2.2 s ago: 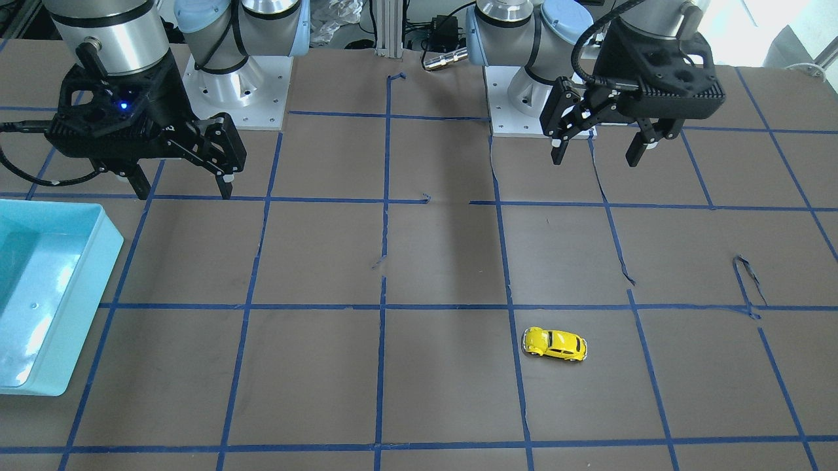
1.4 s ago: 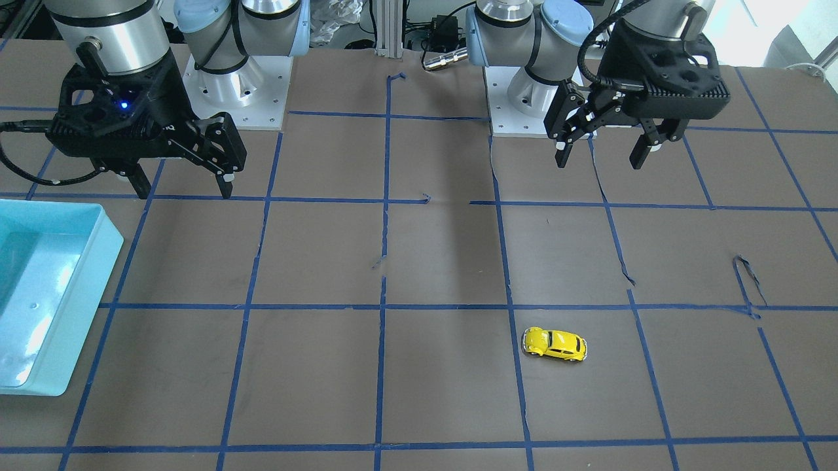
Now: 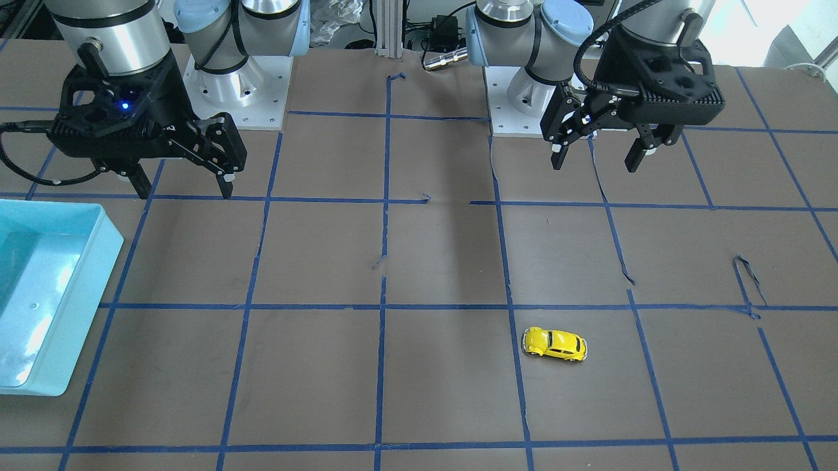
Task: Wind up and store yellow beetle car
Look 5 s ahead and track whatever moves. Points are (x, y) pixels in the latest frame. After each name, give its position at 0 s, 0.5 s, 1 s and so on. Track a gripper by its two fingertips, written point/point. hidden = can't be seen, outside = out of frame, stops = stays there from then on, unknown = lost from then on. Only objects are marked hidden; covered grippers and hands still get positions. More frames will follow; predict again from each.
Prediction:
robot's left gripper: (625, 168)/(558, 166) (624, 173)/(557, 172) (623, 175)/(556, 173) (620, 176)/(553, 173) (620, 176)/(553, 173) (609, 185)/(542, 173) (572, 241)/(525, 202) (547, 306)/(528, 256) (548, 341)/(542, 292) (545, 357)/(542, 310) (549, 361)/(542, 315)

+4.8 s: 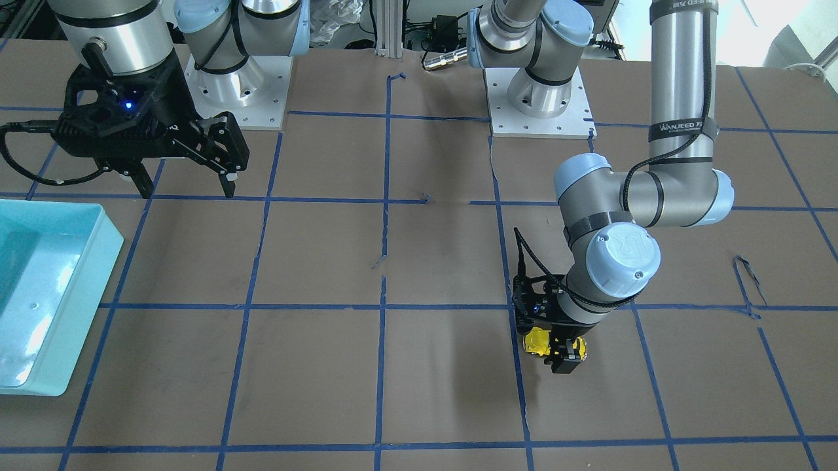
yellow beetle toy car: (555, 344) (555, 344) (555, 344) (555, 344) (555, 344) (556, 344) (559, 344) (575, 344) (592, 344) (584, 344) (561, 344)
robot's left gripper: (549, 360)/(544, 313) (549, 360)/(543, 316) (550, 361)/(544, 318) (548, 360)/(543, 320) (549, 359)/(544, 322) (552, 359)/(547, 325) (553, 356)/(550, 331) (567, 356)/(563, 334) (586, 356)/(580, 334) (605, 355)/(598, 333) (616, 360)/(604, 325)

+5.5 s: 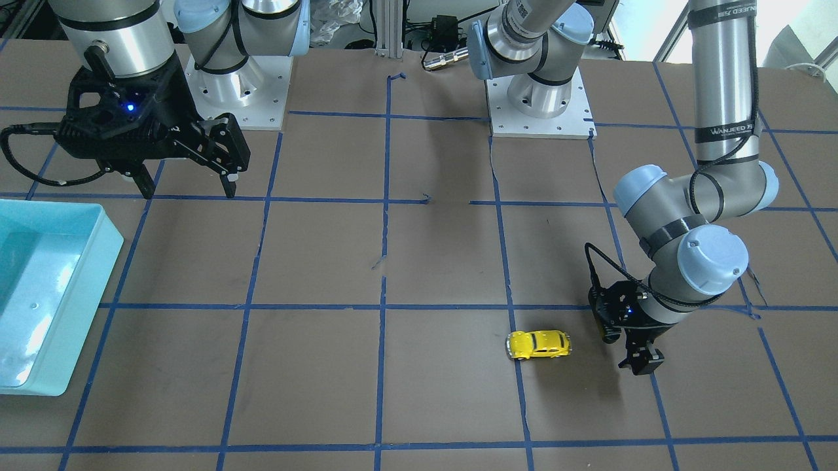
yellow beetle toy car: (540, 344) (419, 349) (298, 355) (240, 357) (227, 357) (227, 357) (227, 357) (227, 357) (227, 357) (222, 356) (217, 355)
robot's left gripper: (622, 363)/(605, 318) (602, 352)/(583, 305) (581, 312)/(550, 261) (585, 253)/(534, 209) (597, 209)/(533, 190) (611, 200)/(545, 193) stops
robot's right gripper: (230, 193)/(155, 194) (230, 193)/(155, 193) (230, 192)/(155, 193) (230, 192)/(155, 193) (221, 197)/(145, 206) (187, 239)/(124, 276) (189, 300)/(148, 351) (217, 324)/(189, 373) (231, 324)/(221, 374) (230, 327)/(231, 375) (232, 328)/(229, 374)

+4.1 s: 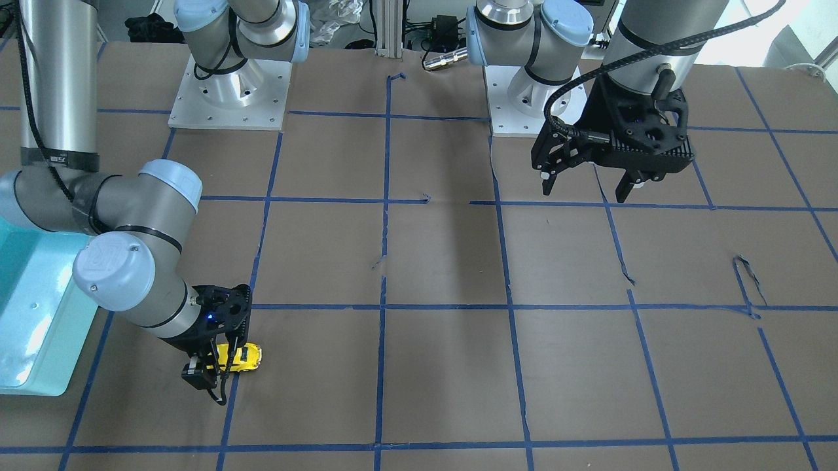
yellow beetle toy car: (227, 357) (221, 356) (216, 355) (211, 353) (141, 332) (65, 309) (15, 290) (11, 280) (20, 283) (29, 287) (32, 289)
robot's right gripper: (231, 324)/(223, 374) (230, 327)/(231, 375) (233, 329)/(229, 373) (223, 342)/(221, 366) (162, 329)/(155, 356) (44, 292)/(28, 318) (0, 269)/outside (18, 273)/(7, 296) (31, 278)/(21, 300) (38, 280)/(29, 302) (35, 271)/(19, 306)

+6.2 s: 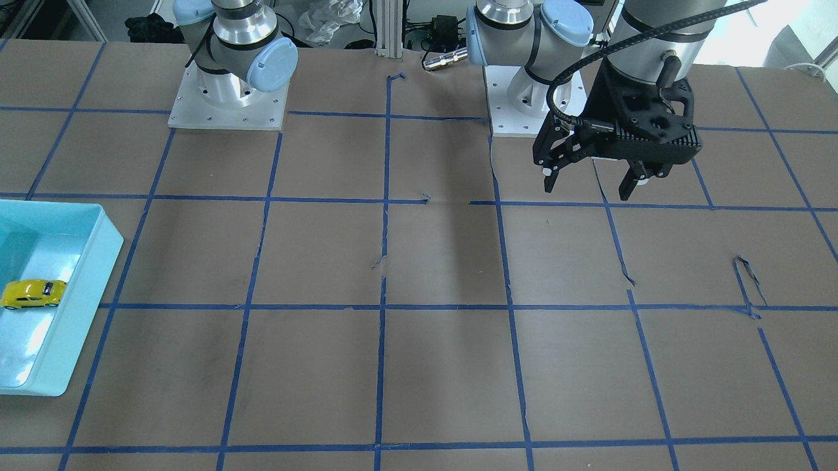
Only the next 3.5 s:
robot's right gripper: outside outside outside (61, 116)/(2, 165) (123, 121)/(62, 166) (153, 128)/(83, 160) (177, 143)/(103, 153) (182, 156)/(110, 153)

